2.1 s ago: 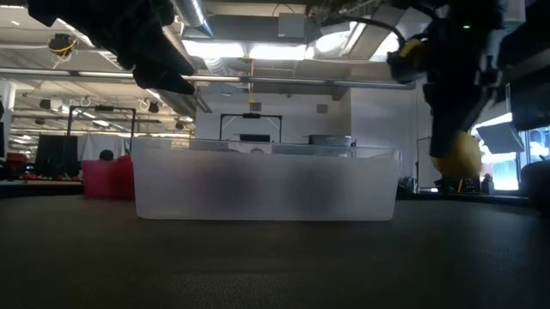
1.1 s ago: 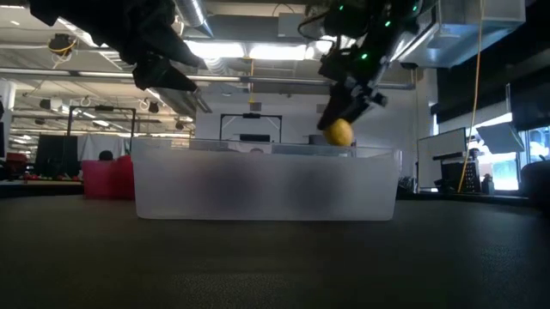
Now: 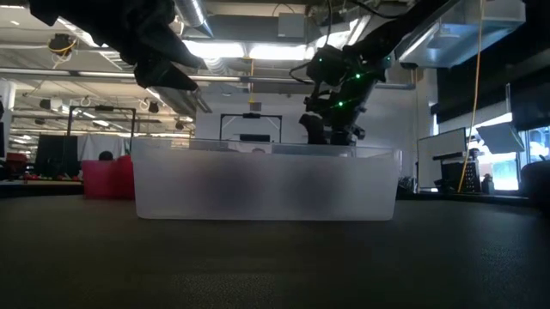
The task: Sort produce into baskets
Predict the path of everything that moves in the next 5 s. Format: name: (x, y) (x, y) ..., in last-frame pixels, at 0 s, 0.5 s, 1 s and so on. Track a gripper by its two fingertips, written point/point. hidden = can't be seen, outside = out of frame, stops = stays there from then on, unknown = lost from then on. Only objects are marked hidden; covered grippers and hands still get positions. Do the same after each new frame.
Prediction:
left gripper: (200, 64)/(198, 88) (186, 45)/(190, 78) (155, 51)/(161, 67) (125, 56)/(131, 55) (90, 70)/(97, 67) (37, 56)/(45, 57) (2, 34)/(12, 39) outside outside outside outside
right gripper: (306, 163)/(331, 165) (290, 95)/(310, 102) (300, 86)/(313, 92) (310, 77)/(315, 81) (312, 75)/(315, 79) (312, 75)/(315, 79) (312, 75)/(315, 79) (311, 75)/(315, 79) (316, 77)/(320, 81) (327, 82)/(332, 87) (334, 87)/(342, 91)

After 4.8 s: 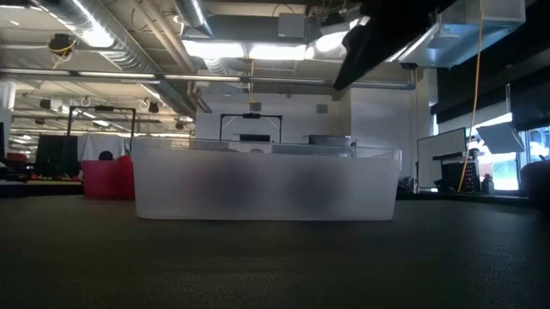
red apple: hidden hidden hidden (214, 149) (210, 157) (200, 168) stops
left gripper: outside outside outside (229, 155)/(222, 159) (231, 147)/(223, 154) (233, 98)/(219, 124) outside outside outside outside outside
right gripper: (333, 86)/(339, 90) (336, 90)/(347, 91) (338, 94)/(356, 93) (339, 97)/(363, 94) (340, 99)/(364, 95) (341, 100)/(367, 97) (347, 103)/(375, 100) (352, 107)/(383, 105) (354, 108)/(386, 109) stops

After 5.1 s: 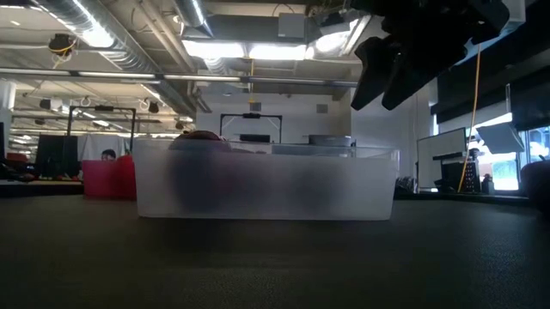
yellow lemon: hidden hidden hidden (153, 73) (235, 103) hidden hidden hidden hidden hidden hidden
left gripper: outside outside outside (149, 69)/(156, 71) (242, 101)/(229, 105) (252, 142)/(238, 145) (253, 160)/(234, 162) (252, 140)/(236, 144) (237, 89)/(233, 107) (214, 26)/(224, 67) (192, 1)/(210, 47)
right gripper: (353, 109)/(387, 109) (365, 113)/(403, 106) (389, 126)/(435, 130) (404, 134)/(443, 139) (417, 157)/(443, 171) (417, 168)/(432, 186) (413, 167)/(426, 184) (412, 168)/(426, 183) outside outside outside

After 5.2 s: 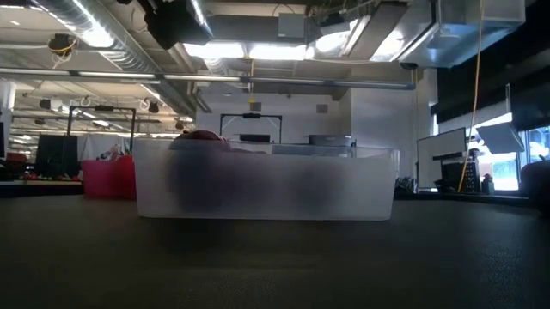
red-yellow apple: hidden hidden hidden hidden hidden hidden (346, 90) (361, 151) (350, 170) (320, 174) (288, 178)
translucent white basket: (266, 179) (266, 179) (266, 179) (266, 179) (266, 179) (266, 179) (266, 179) (275, 181) stops
left gripper: (191, 0)/(209, 42) (190, 0)/(209, 39) (189, 0)/(210, 38) (180, 3)/(200, 45) (164, 23)/(181, 63) (160, 63)/(169, 81) (156, 103)/(157, 100) (158, 99)/(161, 96) stops
right gripper: outside outside outside outside outside outside (351, 76)/(356, 62) (365, 135)/(375, 135) (368, 145)/(382, 151) (403, 114)/(418, 119) (447, 76)/(461, 80)

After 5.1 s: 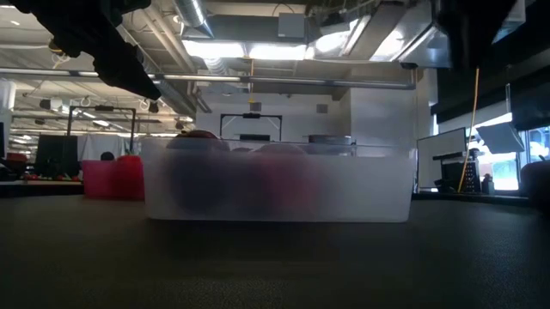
dark red apple: (547, 185) (547, 185) (547, 185) (547, 185) (547, 185) (543, 185) (542, 183) (548, 182) (548, 182) (548, 183) (486, 138)
left gripper: (158, 99)/(162, 95) (159, 100)/(163, 96) (160, 101)/(164, 97) (161, 101)/(165, 97) (162, 100)/(165, 96) (162, 100)/(166, 96) (162, 100)/(166, 96) (163, 100)/(166, 96) (166, 100)/(169, 97) (167, 101)/(170, 98) (175, 92)/(179, 88)
right gripper: (455, 69)/(469, 72) (482, 94)/(498, 101) (508, 119)/(526, 129) (530, 144)/(544, 154) (542, 164)/(548, 172) (535, 166)/(542, 171) (508, 141)/(516, 146) (517, 127)/(521, 133) (548, 160)/(548, 167) (548, 172)/(548, 176) (484, 136)/(498, 139)

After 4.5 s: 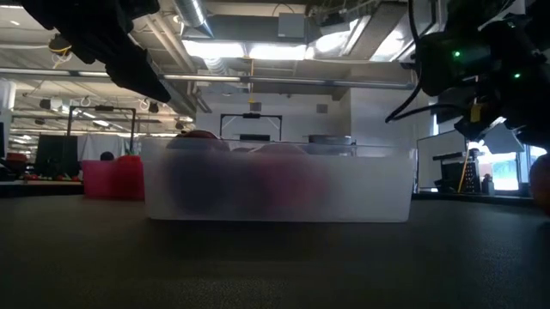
dark red apple: (548, 183) (486, 138) (350, 52) (327, 17) (320, 5) (327, 32) (342, 94) (354, 151) (360, 183) stops
left gripper: (167, 101)/(170, 98) (175, 92)/(179, 88) (235, 17)/(235, 45) (294, 5)/(287, 19) (324, 0)/(312, 11) (339, 24)/(320, 37) (359, 85)/(330, 95) (374, 132)/(338, 142) (370, 124)/(339, 146) (362, 66)/(335, 102) (359, 69)/(335, 98)
right gripper: (548, 172)/(548, 176) (484, 136)/(498, 139) (344, 53)/(365, 41) (328, 23)/(338, 12) (350, 12)/(356, 0) (378, 13)/(385, 0) outside outside outside outside outside

